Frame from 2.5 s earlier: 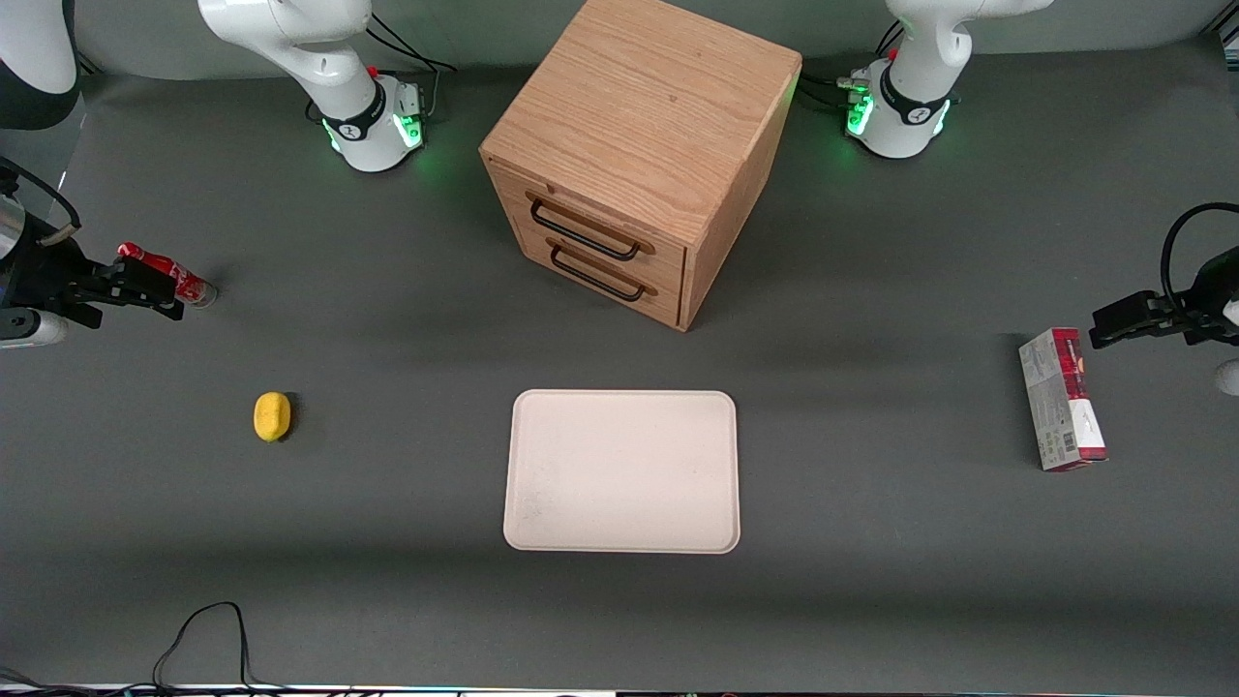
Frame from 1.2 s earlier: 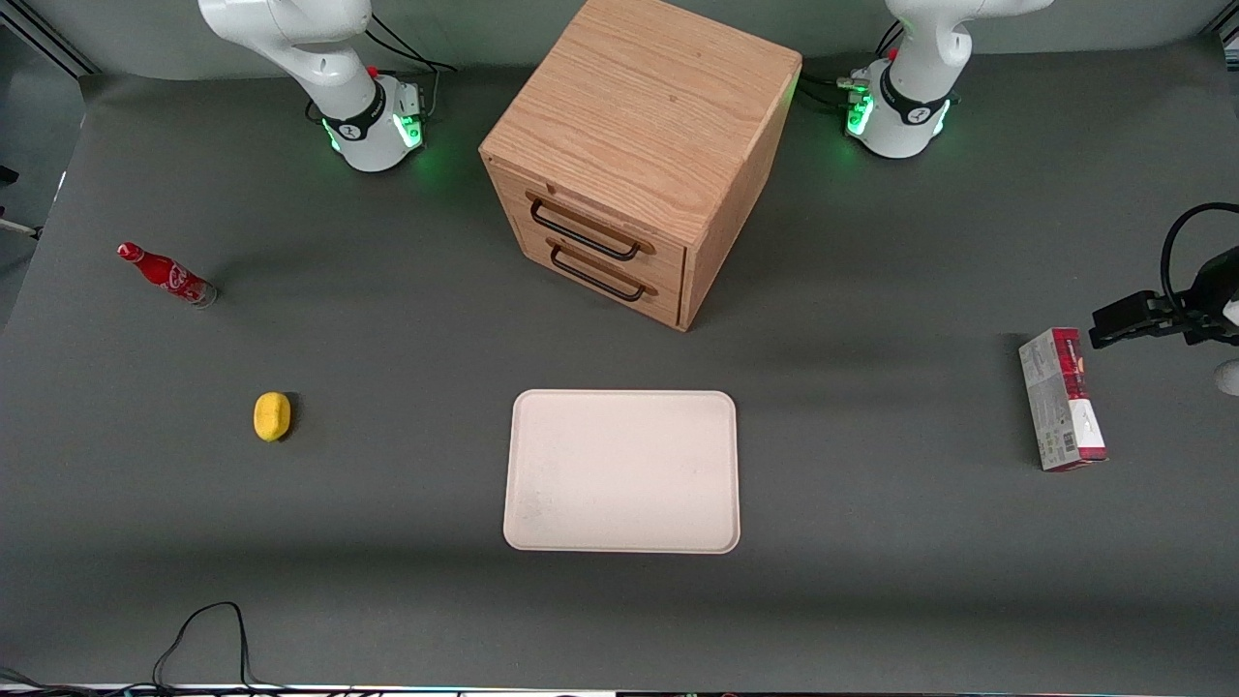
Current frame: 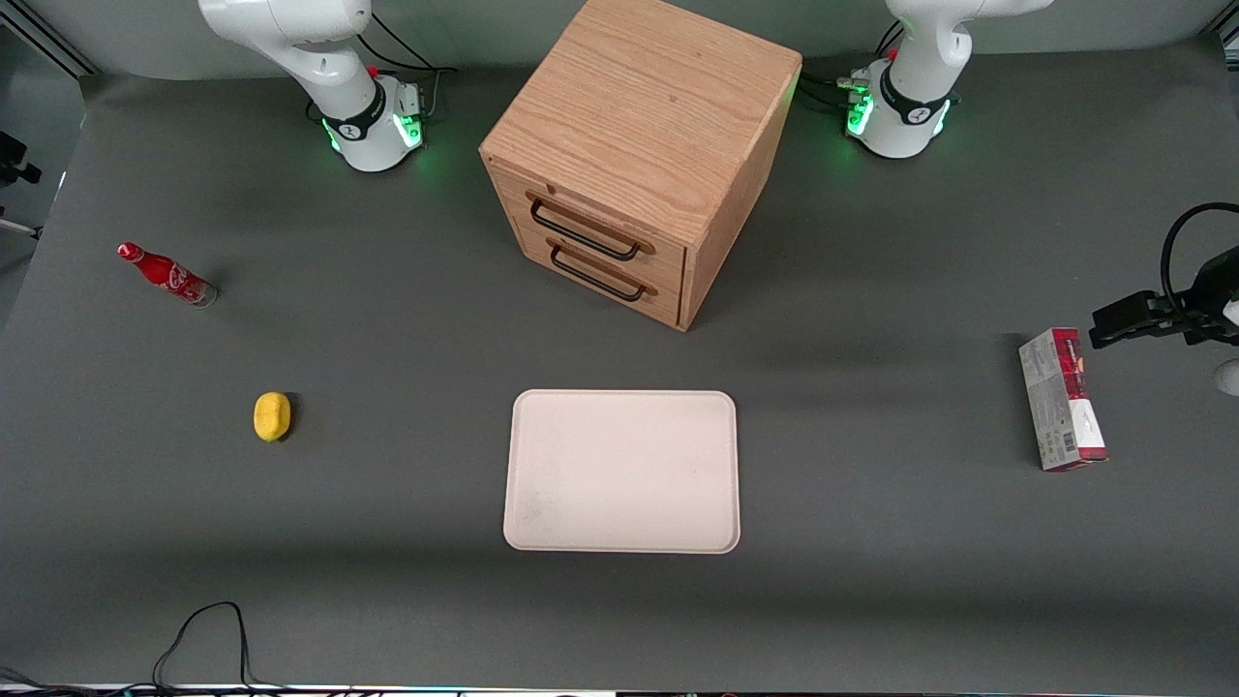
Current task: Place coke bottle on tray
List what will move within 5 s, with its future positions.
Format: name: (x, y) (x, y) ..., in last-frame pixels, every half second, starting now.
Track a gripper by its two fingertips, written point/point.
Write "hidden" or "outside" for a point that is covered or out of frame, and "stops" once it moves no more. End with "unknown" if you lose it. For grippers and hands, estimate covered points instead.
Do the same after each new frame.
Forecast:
red coke bottle: (170, 277) (170, 277) (170, 277) (170, 277) (170, 277) (159, 276) (117, 275) (74, 272) (6, 250) (81, 289) (327, 374)
left gripper: (39, 176)/(25, 151) (117, 225)/(109, 204) (146, 254)/(140, 234) (157, 257)/(152, 238) (157, 256)/(154, 240) (140, 257)/(140, 244) (89, 255)/(90, 242) (39, 254)/(41, 240) outside (29, 251)/(35, 235) (301, 350)/(309, 332)

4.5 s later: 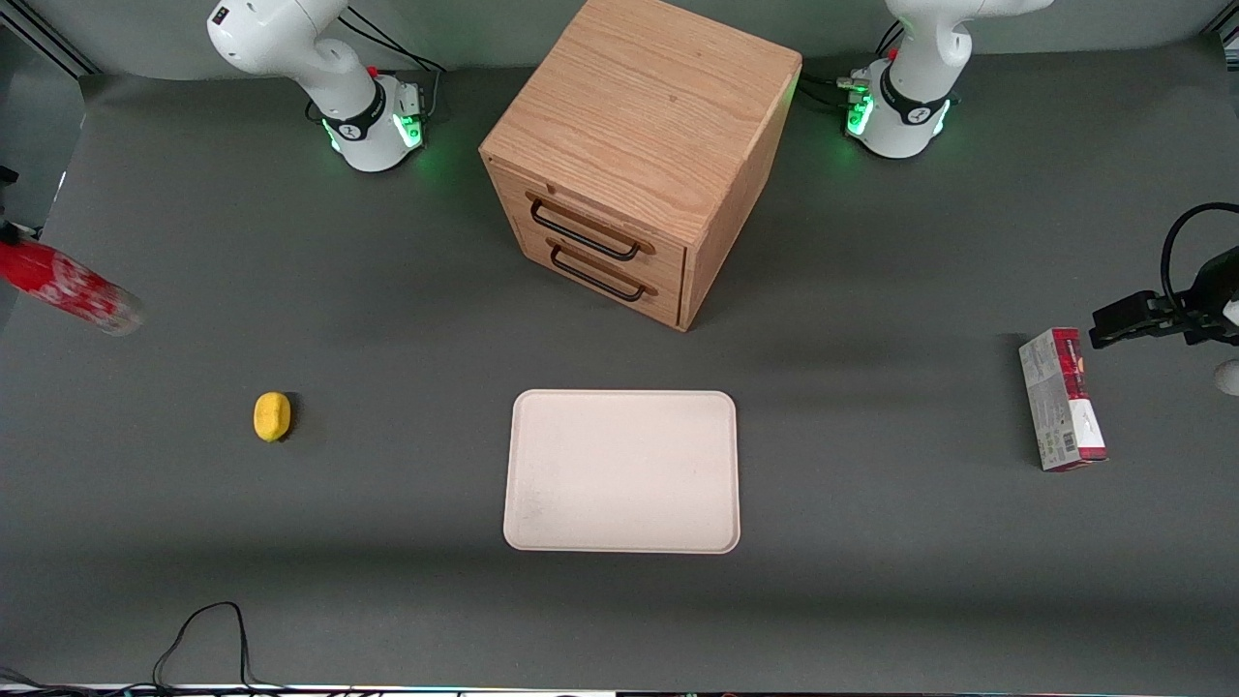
red coke bottle: (64, 283) (310, 368) (397, 415) (463, 458) (501, 479) (511, 483) (522, 488) stops
left gripper: (10, 244)/(15, 228) (282, 343)/(290, 326) (384, 402)/(388, 384) (463, 456)/(463, 437) (506, 483)/(505, 464) (515, 486)/(514, 467) (523, 491)/(522, 471) (507, 456)/(512, 420) (431, 370)/(435, 344) (286, 325)/(283, 294) (216, 309)/(208, 282)

